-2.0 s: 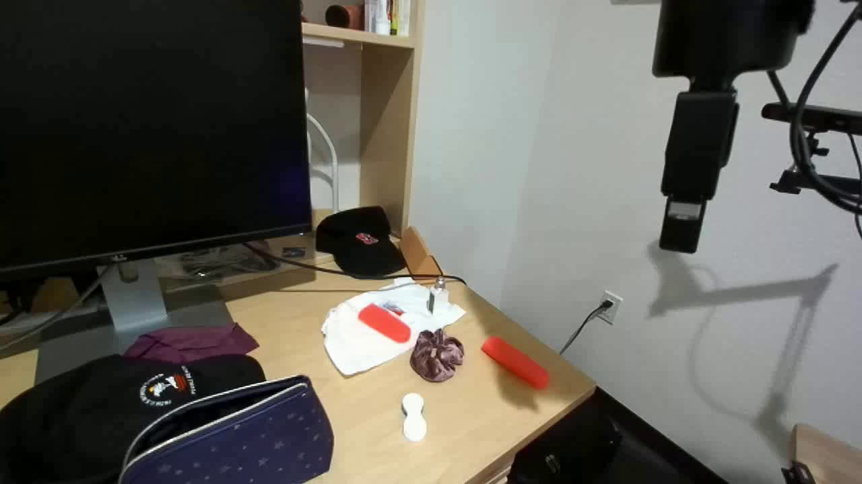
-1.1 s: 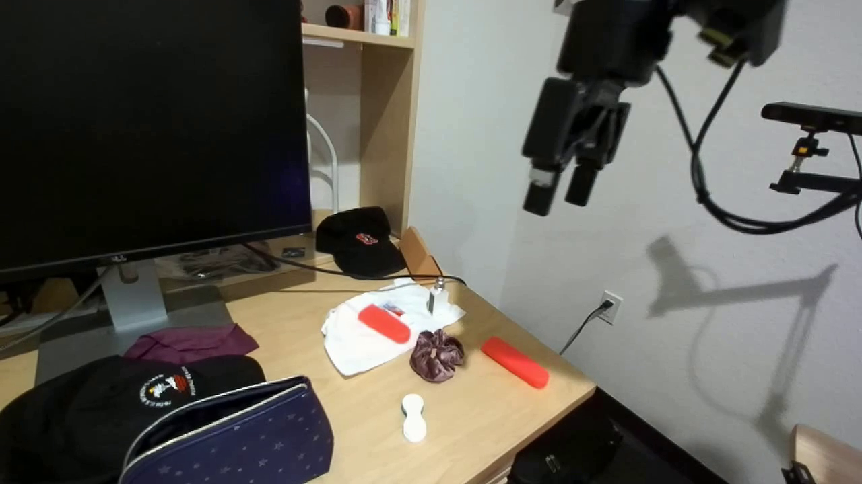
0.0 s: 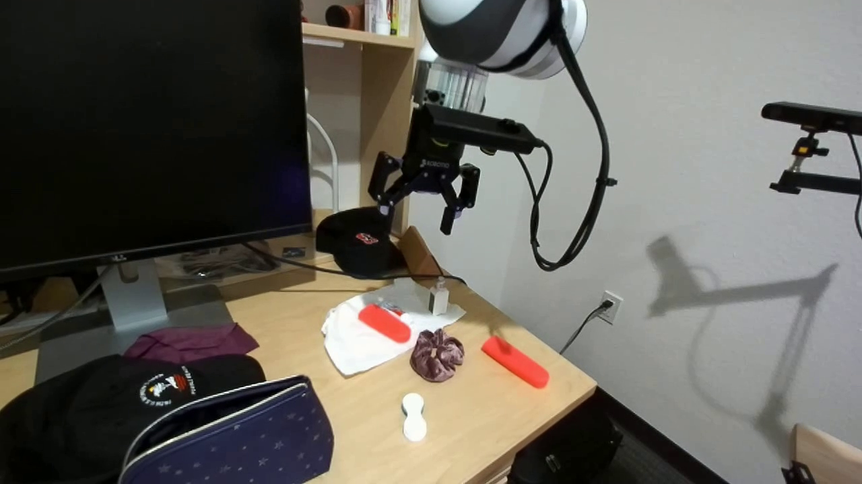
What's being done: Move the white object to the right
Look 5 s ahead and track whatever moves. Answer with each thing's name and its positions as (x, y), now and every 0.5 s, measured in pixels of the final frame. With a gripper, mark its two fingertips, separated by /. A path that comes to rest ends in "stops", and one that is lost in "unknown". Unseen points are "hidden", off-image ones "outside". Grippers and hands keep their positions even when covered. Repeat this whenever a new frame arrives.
white contact lens case: (414, 417) (414, 417) (414, 417) (414, 417) (414, 417) (414, 417) (414, 417) (413, 417) (412, 414) (419, 403) (458, 388)
gripper: (443, 233)/(389, 231) (450, 248)/(396, 251) (458, 311)/(404, 323) (448, 364)/(392, 373) (447, 371)/(391, 377) (446, 383)/(386, 394) (446, 402)/(387, 415) (431, 410)/(396, 418) (421, 410)/(401, 415) (417, 399)/(397, 407) (430, 404)/(412, 416)

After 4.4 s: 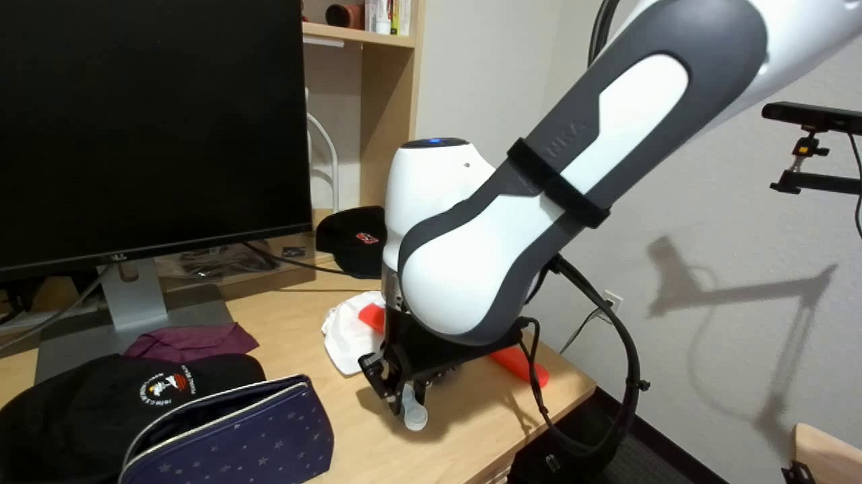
white contact lens case: (411, 406) (450, 391) (489, 376) (519, 361) (532, 347) (545, 333) (548, 336) (543, 350) stops
gripper: (417, 401)/(397, 408) (424, 402)/(406, 414) (474, 386)/(456, 397) (530, 344)/(515, 351) (550, 310)/(538, 317) (551, 313)/(539, 320) (550, 333)/(539, 341) (542, 345)/(532, 353) (546, 344)/(530, 355) (558, 333)/(529, 354) (574, 309)/(543, 328)

